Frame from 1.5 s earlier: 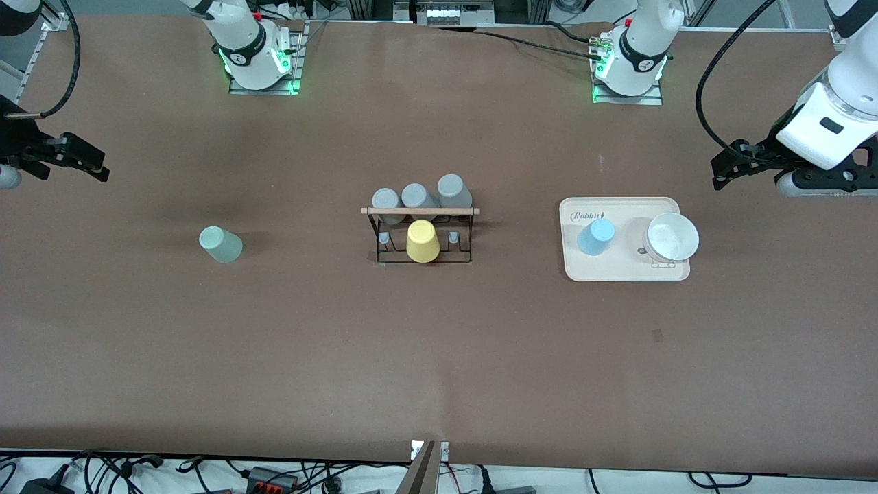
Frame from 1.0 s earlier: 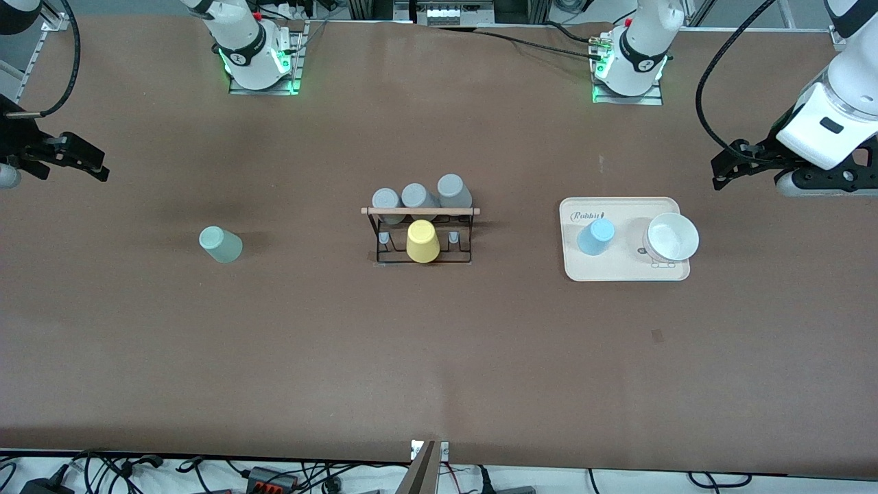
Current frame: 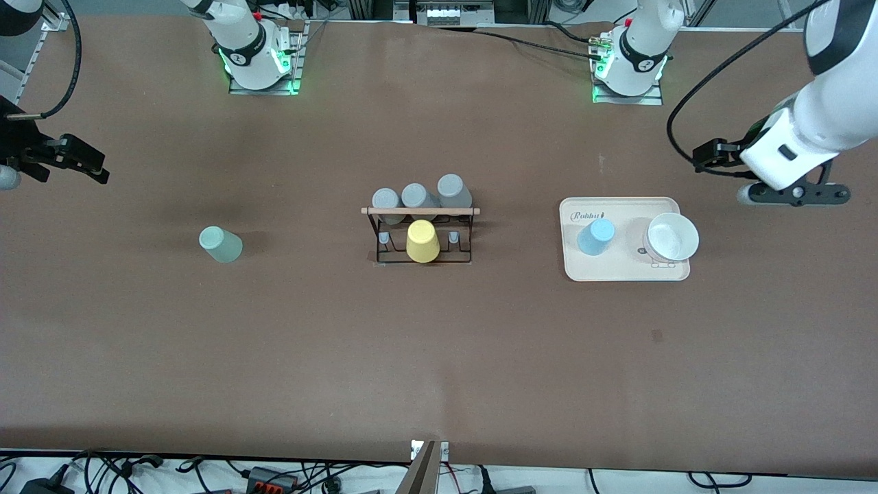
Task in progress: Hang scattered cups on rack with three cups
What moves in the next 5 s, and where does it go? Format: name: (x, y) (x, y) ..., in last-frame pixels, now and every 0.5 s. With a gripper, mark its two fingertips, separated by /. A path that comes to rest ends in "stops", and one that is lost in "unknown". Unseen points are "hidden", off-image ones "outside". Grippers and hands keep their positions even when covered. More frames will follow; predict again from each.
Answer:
light blue cup: (595, 236) (595, 236) (595, 236) (595, 236) (595, 236) (598, 240) (560, 244) (489, 246) (462, 245) (455, 241) hidden
robot's left gripper: (698, 168)/(752, 169) (646, 217)/(692, 222) (594, 237)/(634, 243) (588, 234)/(625, 239) (583, 236)/(616, 241) (587, 241)/(613, 244) (578, 243)/(609, 249) (478, 240)/(509, 239) (447, 242)/(477, 239) (442, 238)/(472, 235) (439, 234)/(468, 232)
robot's right gripper: (49, 177)/(104, 179) (48, 178)/(103, 180) (49, 180)/(104, 182) (56, 178)/(110, 179) (59, 172)/(112, 174) (60, 173)/(114, 174) (65, 185)/(118, 186) (76, 198)/(128, 199) (85, 211)/(135, 212) stops

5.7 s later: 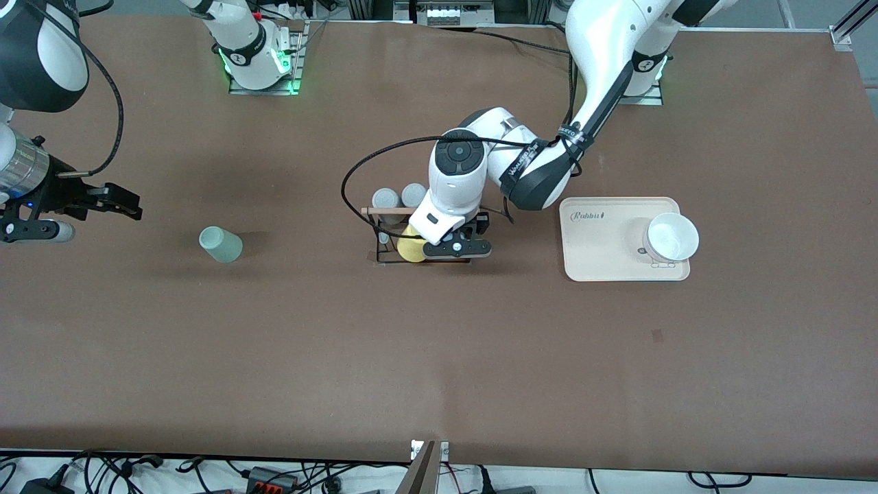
mint green cup: (221, 244) (221, 244) (221, 244) (221, 244) (221, 244) (221, 244) (220, 244) (220, 244) (200, 254) (234, 262) (286, 261)
robot's left gripper: (437, 237)/(465, 236) (434, 240)/(472, 239) (455, 243)/(498, 242) (549, 247)/(598, 251) (680, 247)/(735, 258) (704, 194)/(759, 202) (711, 179)/(766, 185) stops
robot's right gripper: (86, 215)/(137, 215) (90, 211)/(140, 212) (105, 215)/(152, 215) (136, 231)/(180, 230) (172, 237)/(211, 237) (190, 241)/(226, 243) (194, 239)/(230, 241) (202, 238)/(227, 239) (180, 244)/(207, 246) (211, 253)/(239, 258) (266, 249)/(296, 252)

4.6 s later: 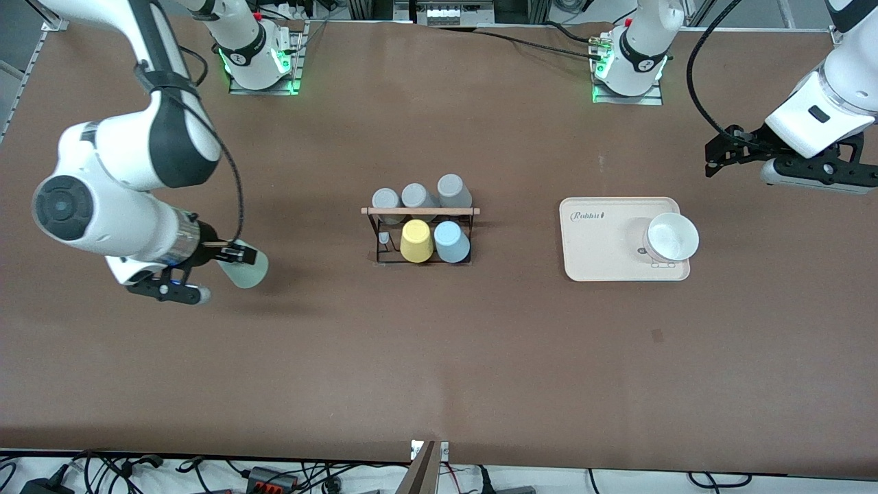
mint green cup: (243, 263) (295, 260) (331, 255) (364, 249) (383, 245) (384, 244) (384, 243) (386, 244) stops
robot's right gripper: (223, 253)/(251, 259) (275, 248)/(306, 250) (331, 241)/(362, 237) (353, 239)/(382, 232) (358, 237)/(387, 230) (357, 230)/(386, 223) (357, 231)/(386, 224) (359, 234)/(387, 226) (369, 239)/(396, 230) stops

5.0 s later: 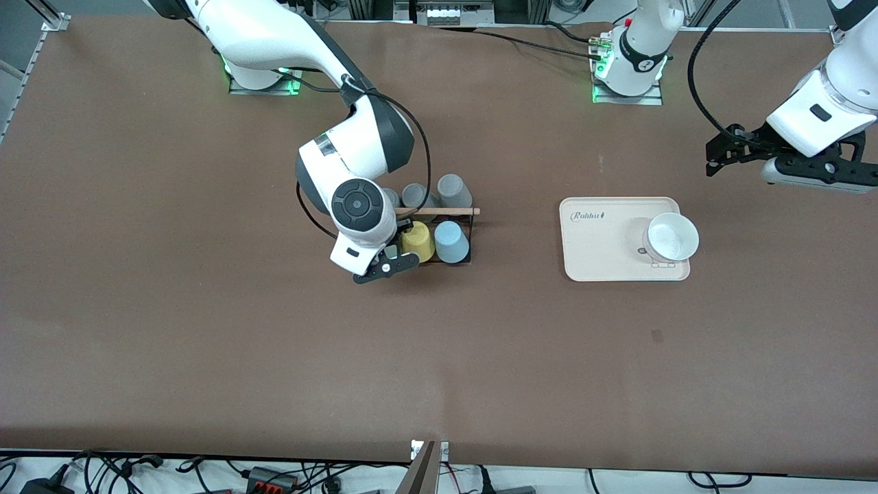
robot's right gripper: (366, 242)/(393, 234) (358, 245)/(398, 234) (326, 253)/(370, 245) (219, 260)/(268, 262) (130, 254)/(181, 263) (31, 242)/(86, 247) (28, 221)/(85, 225) (52, 187)/(106, 190) stops

